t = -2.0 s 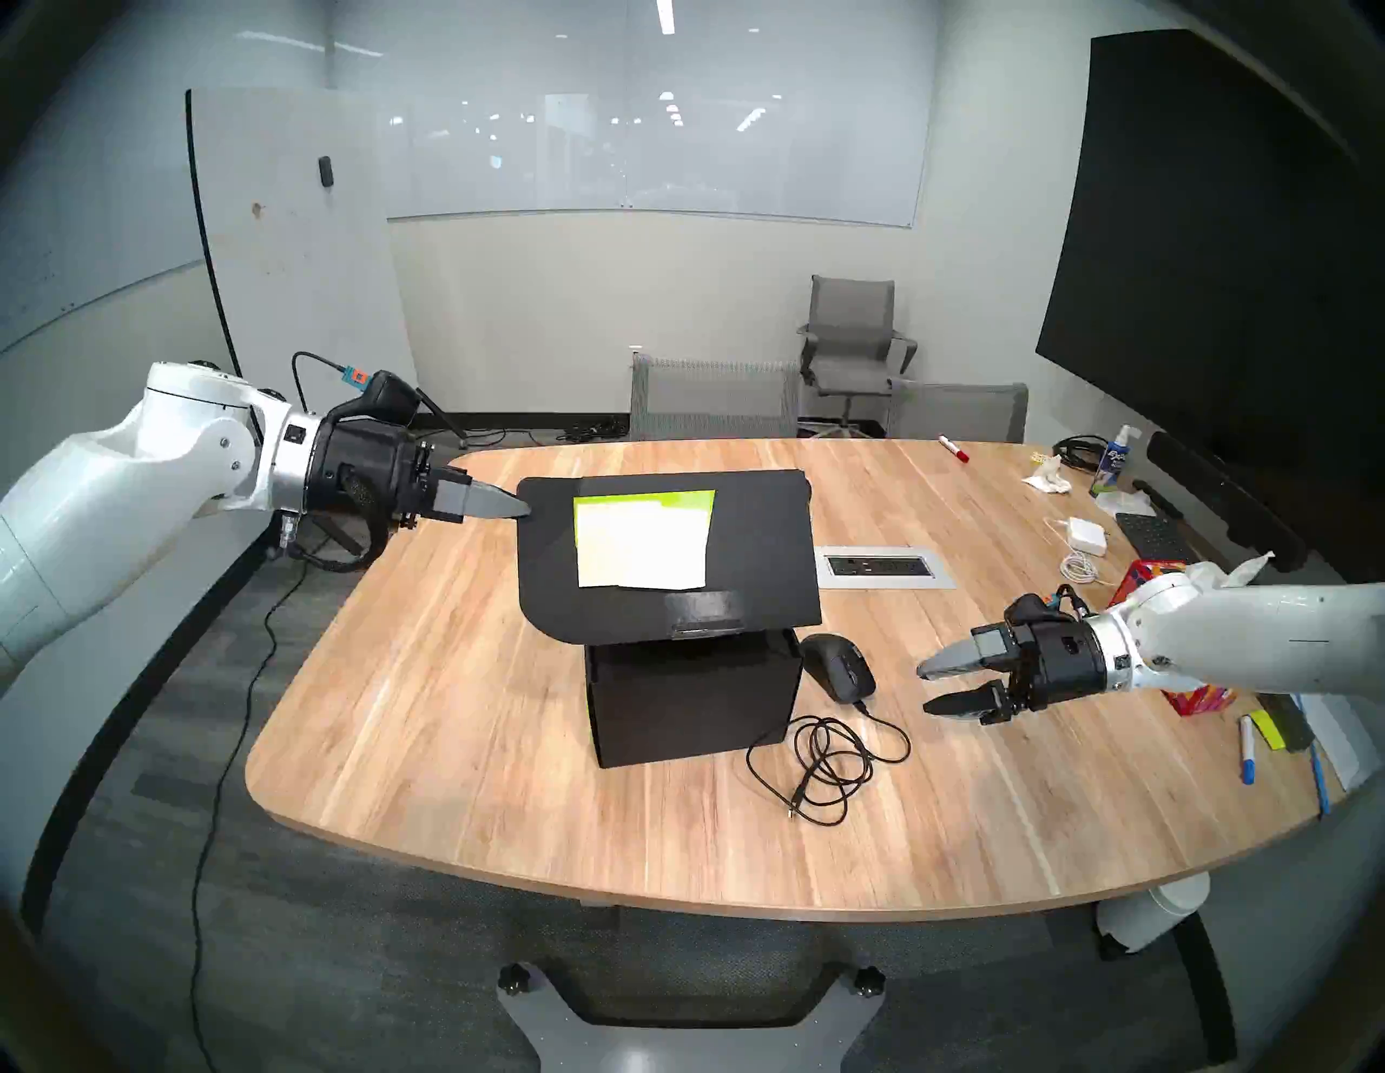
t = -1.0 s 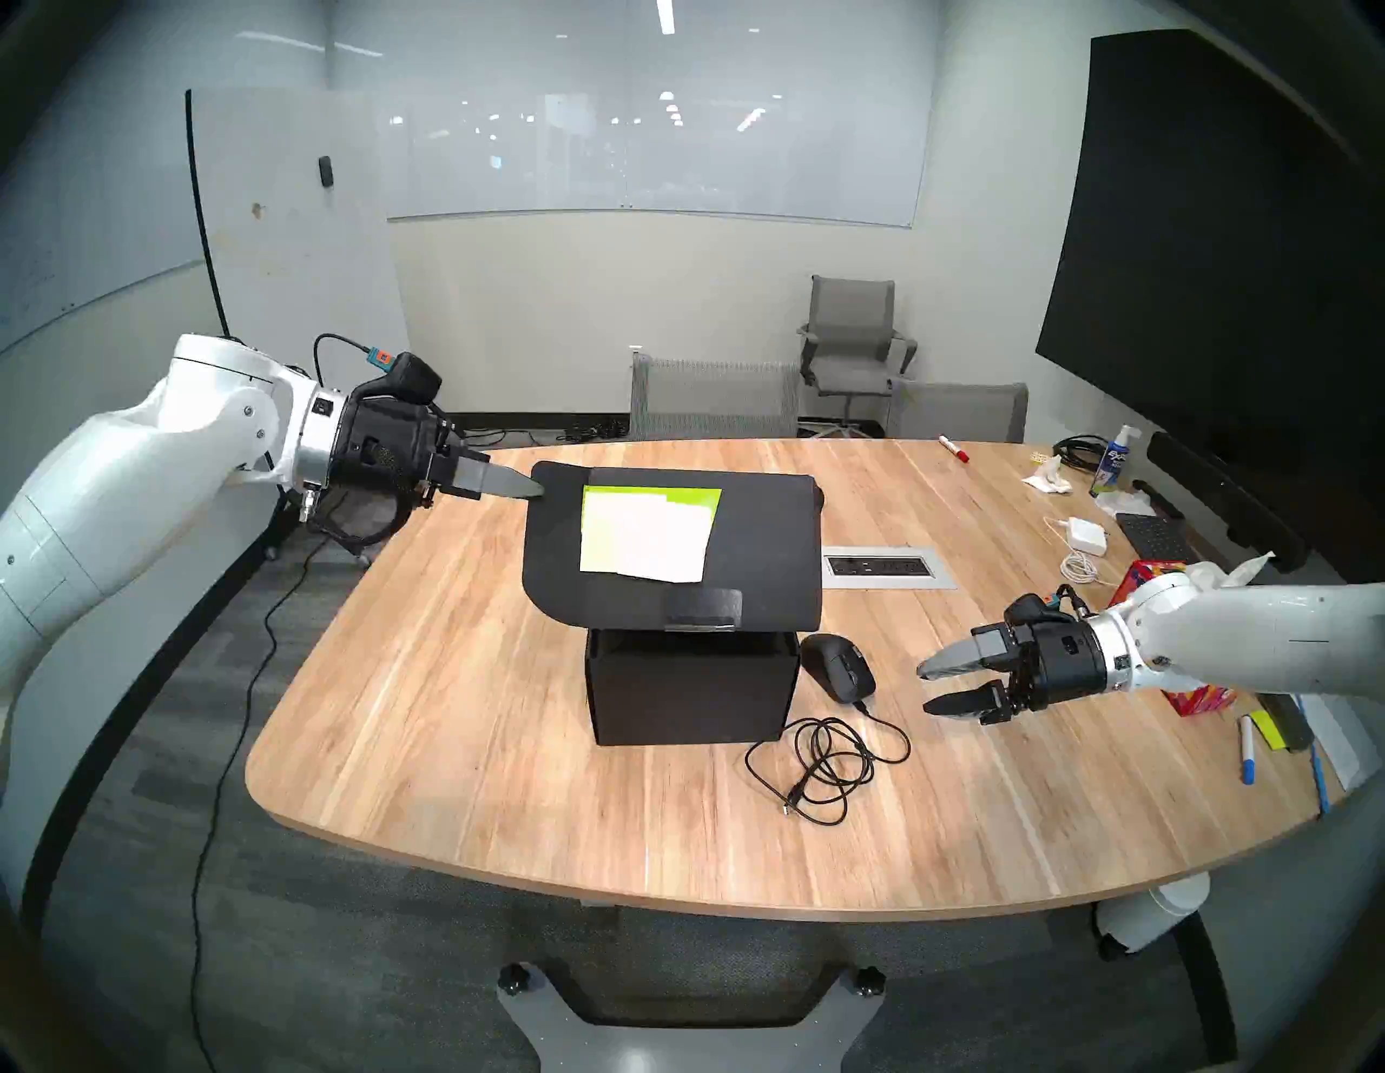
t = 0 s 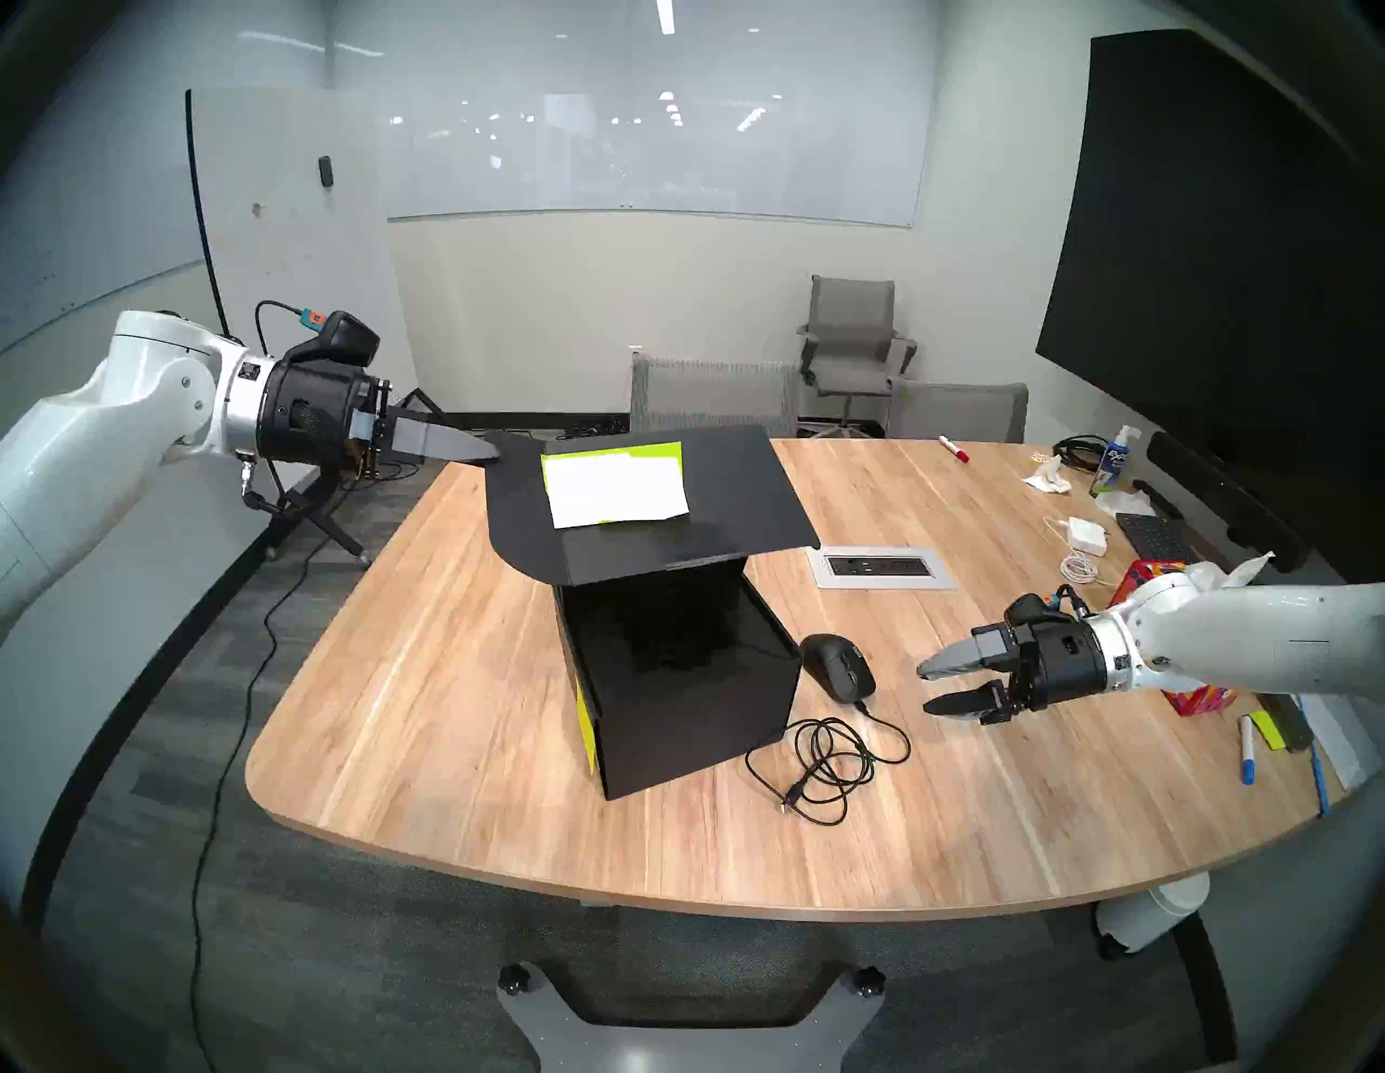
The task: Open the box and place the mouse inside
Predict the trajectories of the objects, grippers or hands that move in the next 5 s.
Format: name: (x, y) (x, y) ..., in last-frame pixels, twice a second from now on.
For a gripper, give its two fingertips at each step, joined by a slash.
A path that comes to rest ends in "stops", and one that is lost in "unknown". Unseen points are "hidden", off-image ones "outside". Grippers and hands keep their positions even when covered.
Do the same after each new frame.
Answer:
black cardboard box with hinged lid: (660, 593) (655, 586) (650, 579) (654, 571) stops
robot's left gripper: (498, 451)/(498, 451) (494, 451)/(495, 450) (502, 427)/(504, 427) (504, 395)/(505, 395) (506, 364)/(507, 364) (520, 384)/(521, 384) (521, 380)/(522, 380) (503, 390)/(543, 376) (492, 399)/(532, 390) (462, 402)/(495, 396) (410, 366)/(428, 361)

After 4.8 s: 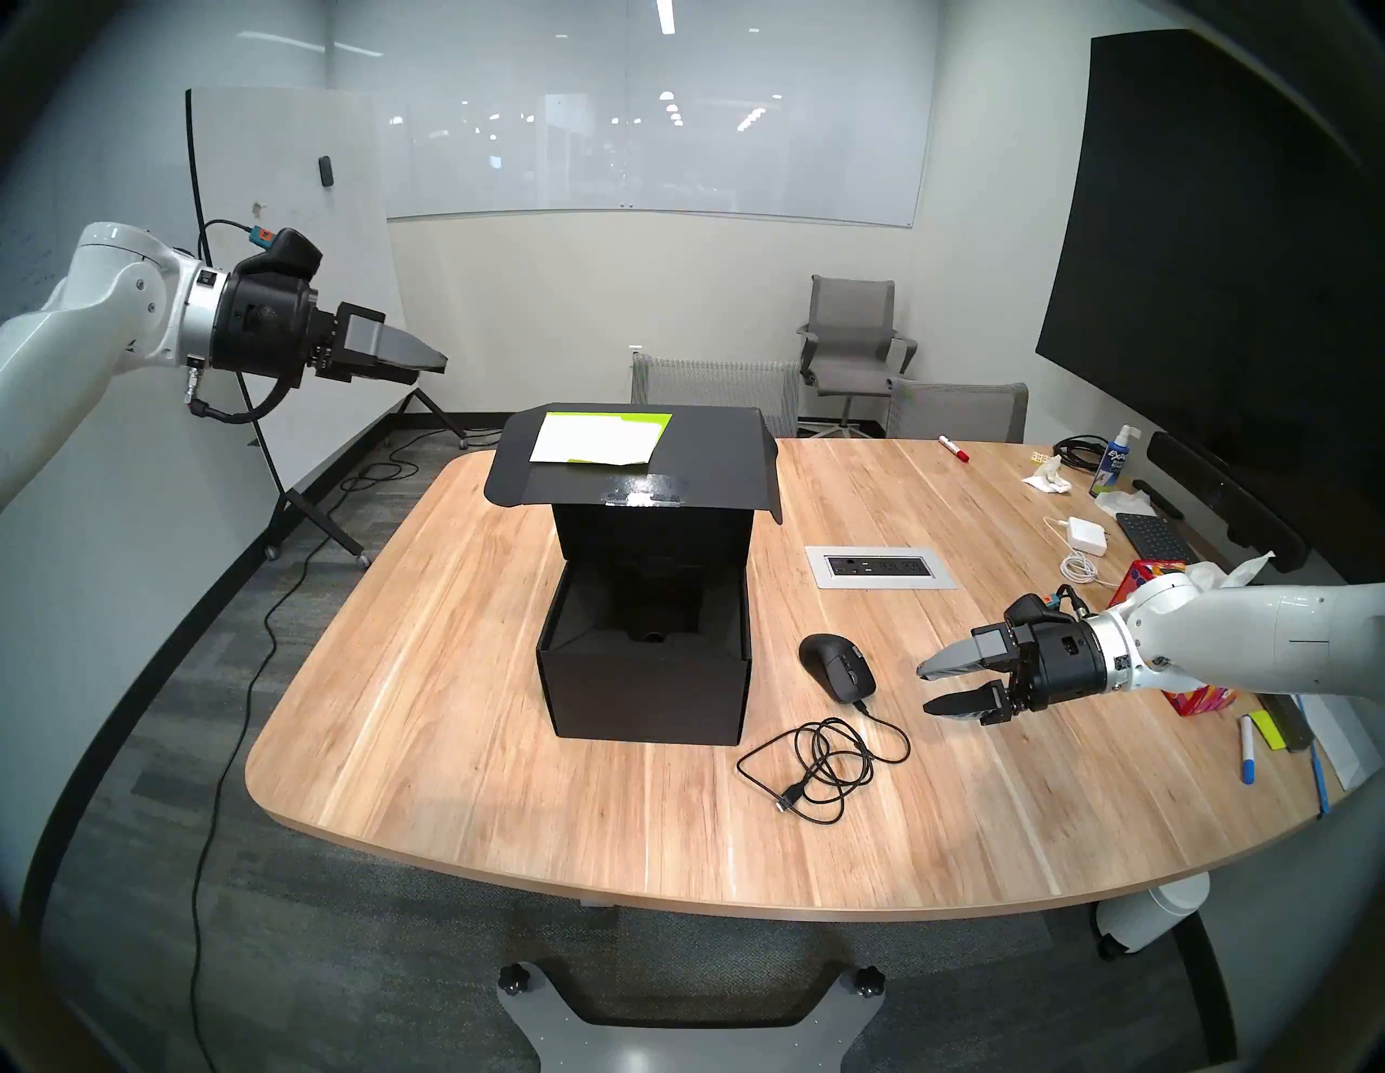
robot's left gripper: (419, 369)/(445, 358) (398, 377)/(407, 384) (384, 392)/(382, 413) (388, 381)/(386, 408) (388, 381)/(386, 408) (352, 403)/(357, 426) (341, 404)/(358, 425) (338, 428)/(364, 445) (337, 452)/(368, 467) (358, 467)/(388, 484) (390, 497)/(419, 519)

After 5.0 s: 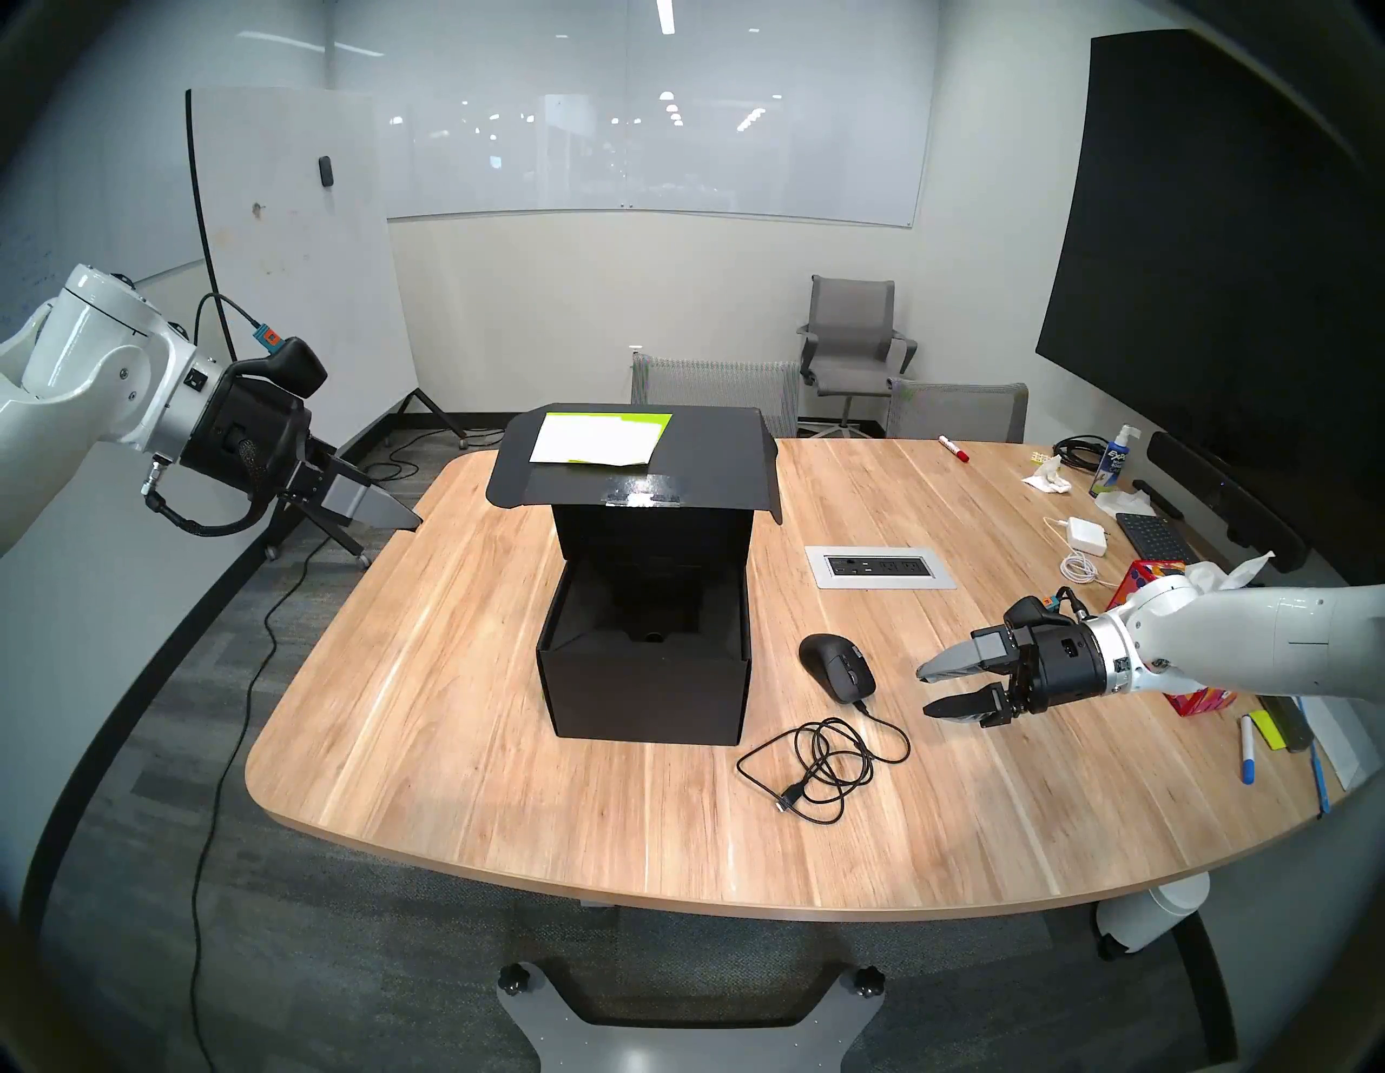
robot's left gripper: (390, 497)/(419, 519) (426, 532)/(451, 562) (475, 576)/(497, 621) (507, 614)/(524, 671) (516, 625)/(532, 685) (517, 625)/(533, 686) (517, 626)/(533, 687) (538, 646)/(551, 709) (568, 673)/(579, 737) (576, 684)/(592, 743) (584, 671)/(612, 717)

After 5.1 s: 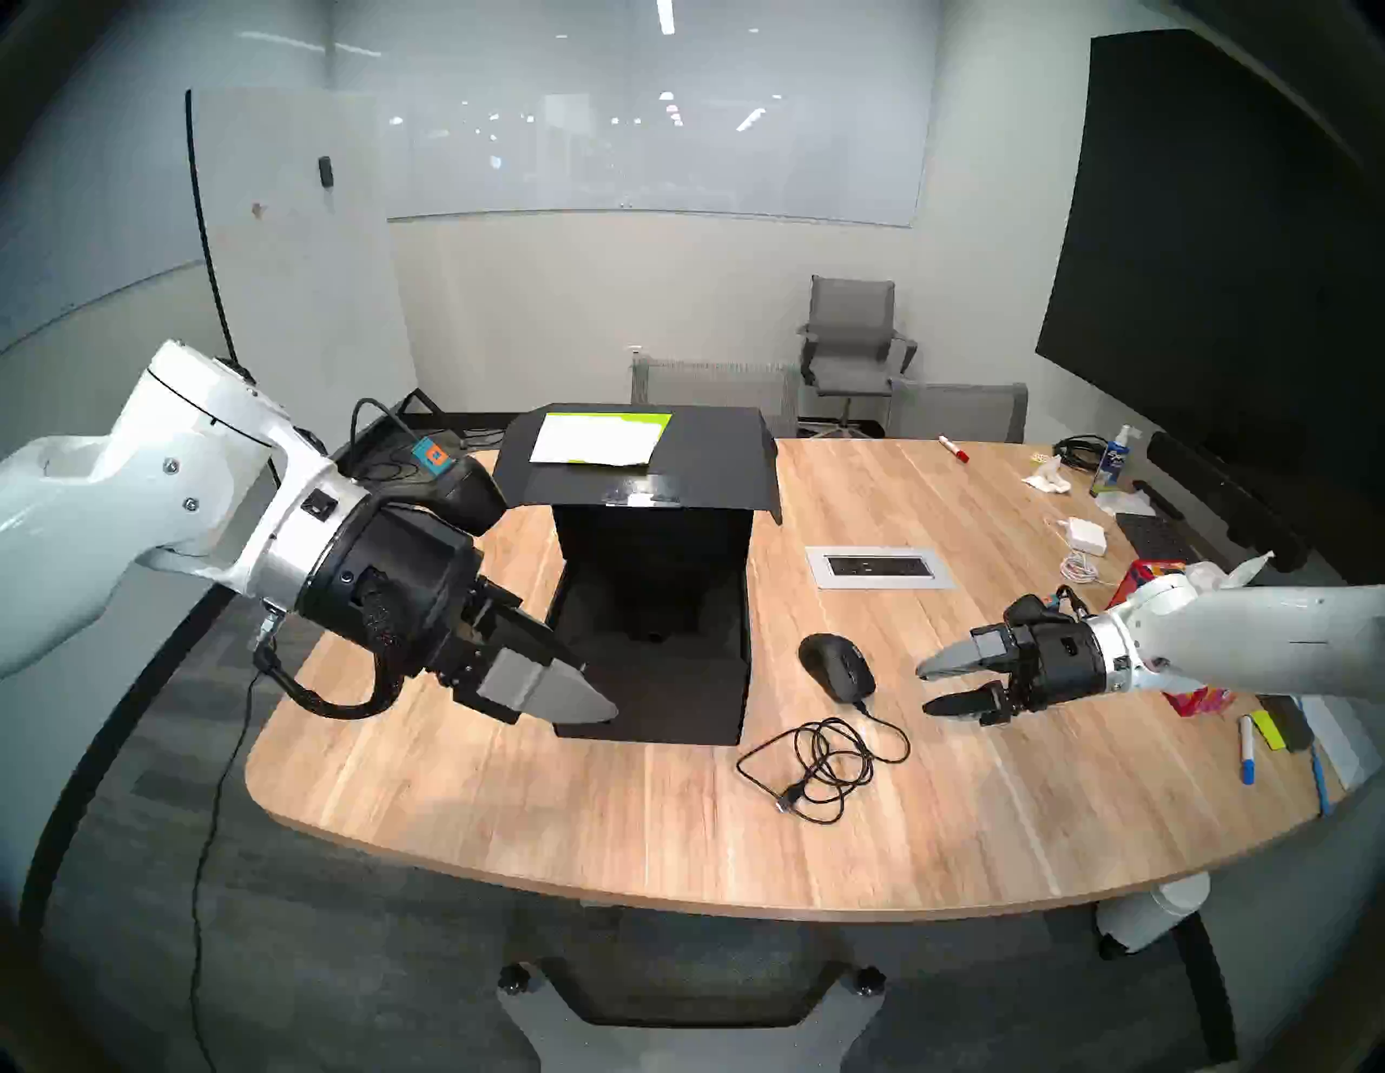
robot's left gripper: (585, 667)/(617, 709) (588, 658)/(634, 684) (598, 641)/(655, 650) (613, 614)/(680, 603) (616, 615)/(690, 590) (625, 584)/(700, 552) (622, 560)/(694, 534) (629, 543)/(699, 516) (641, 517)/(710, 483) (645, 490)/(711, 451) (660, 471)/(723, 429)

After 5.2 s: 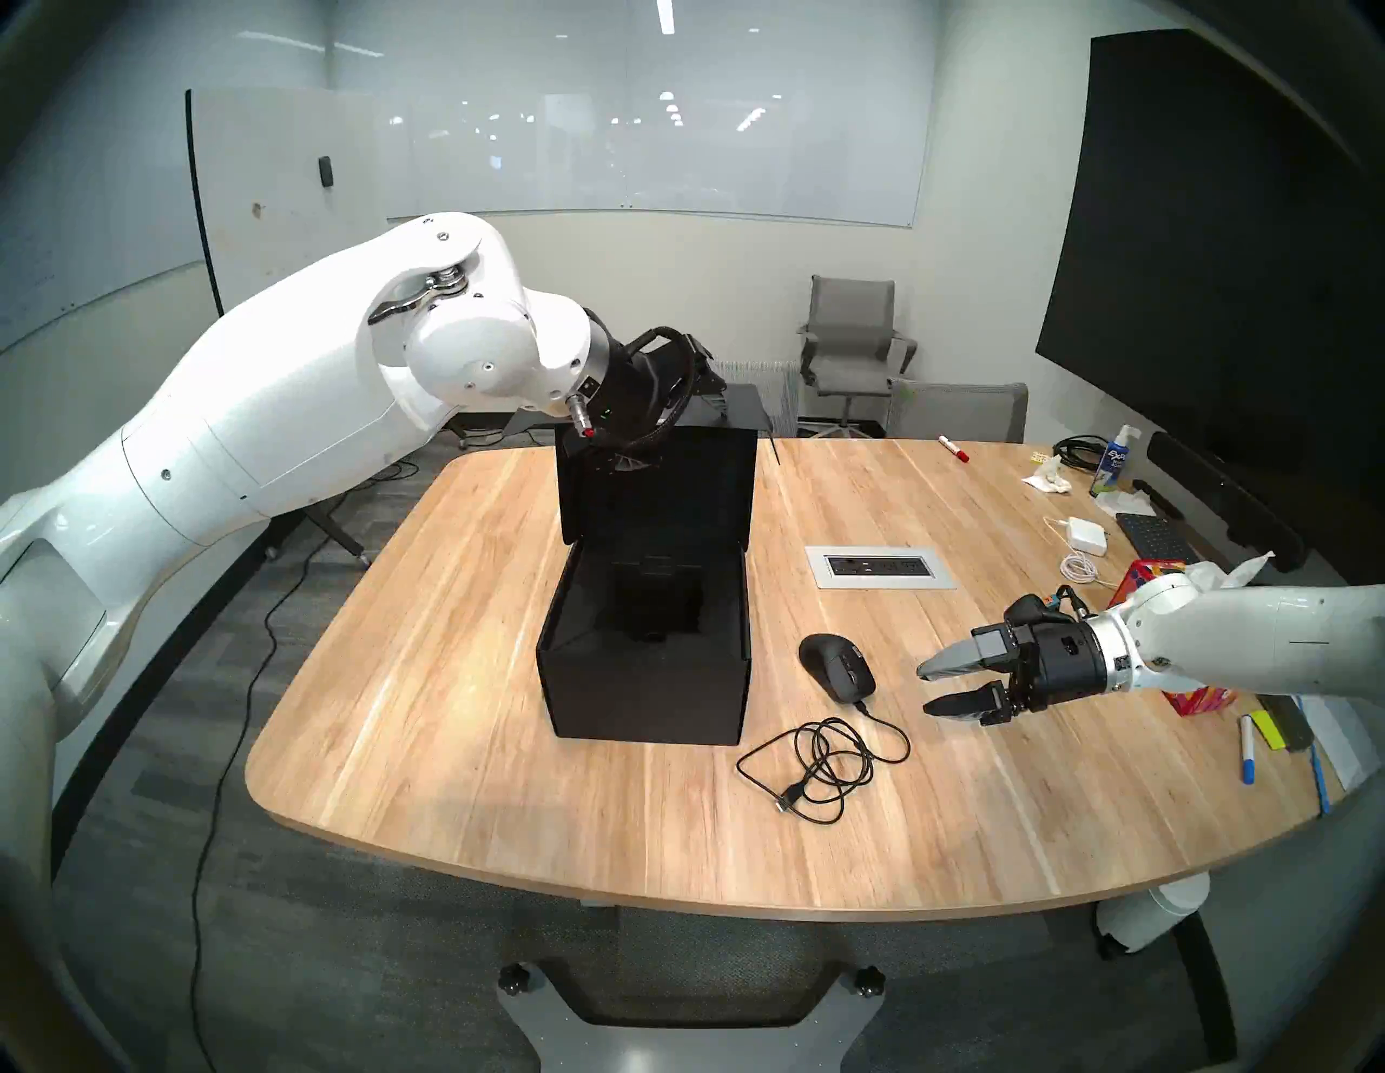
black cardboard box with hinged lid: (647, 562) (647, 562) (648, 562) (649, 562) (649, 562) (649, 561) (649, 579) (648, 602) (647, 625) stops
robot's left gripper: (663, 454)/(724, 408) (675, 436)/(733, 387) (668, 440)/(724, 391) (680, 431)/(732, 381) (692, 421)/(743, 370) (702, 419)/(753, 366) (704, 411)/(745, 364) (709, 392)/(752, 334) (721, 399)/(768, 341) (673, 463)/(730, 416) (609, 504)/(666, 466)

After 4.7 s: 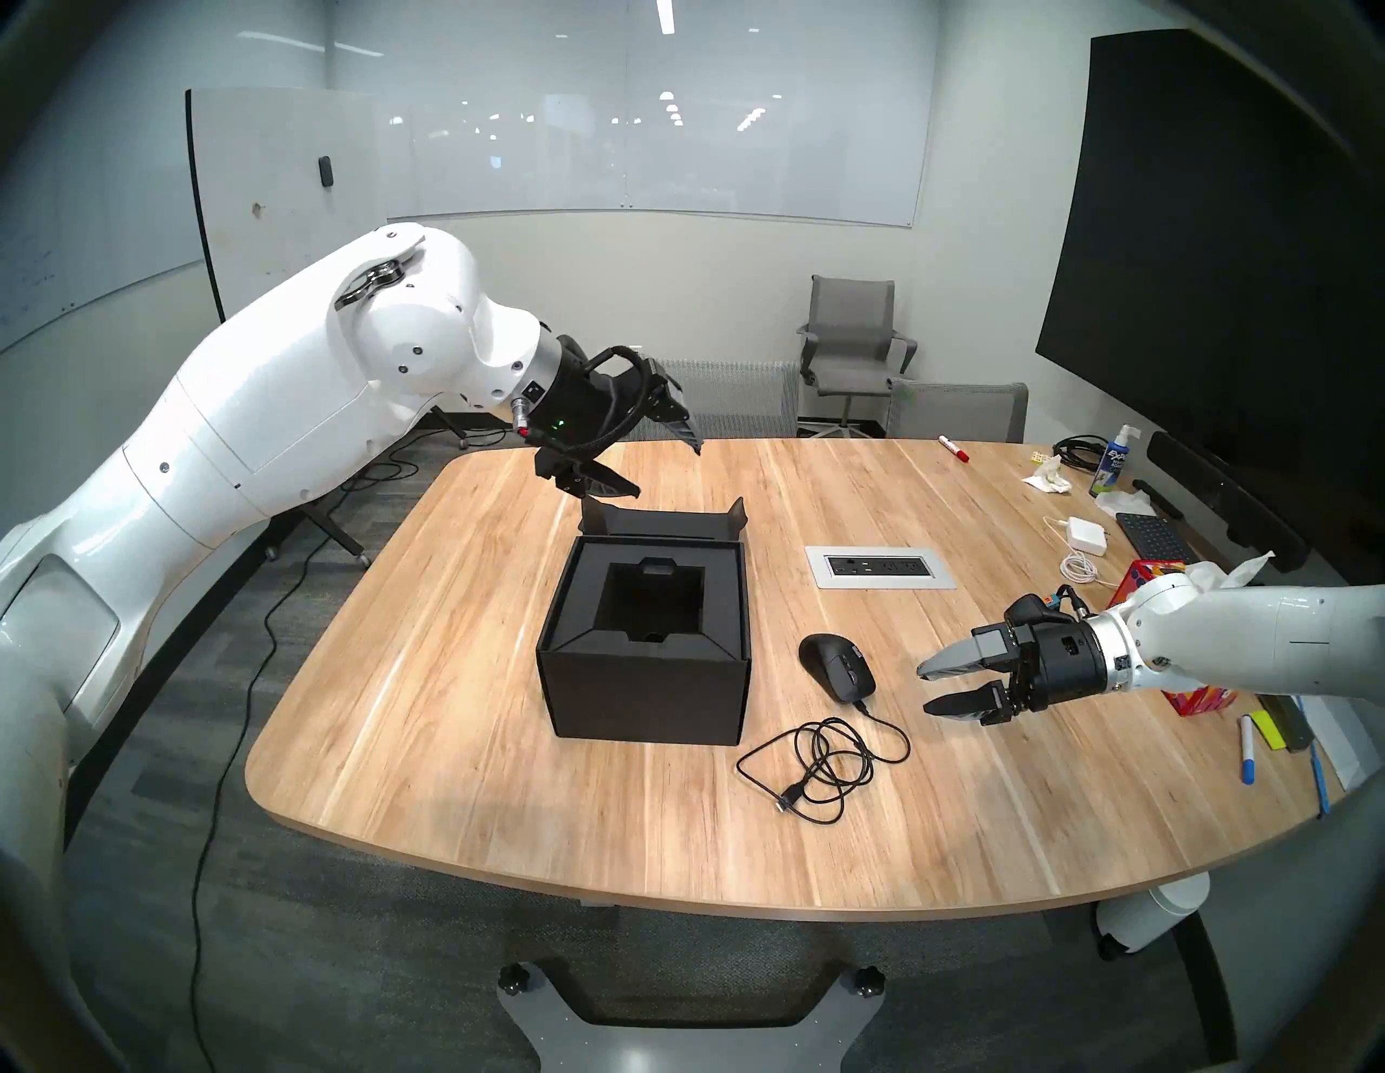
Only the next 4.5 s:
robot's left gripper: (645, 485)/(703, 442) (583, 513)/(639, 479) (517, 529)/(569, 495) (478, 528)/(526, 497) (459, 511)/(506, 486) (461, 508)/(504, 491) (461, 508)/(501, 498) (464, 515)/(500, 512) (467, 525)/(496, 528) (459, 529)/(485, 537)

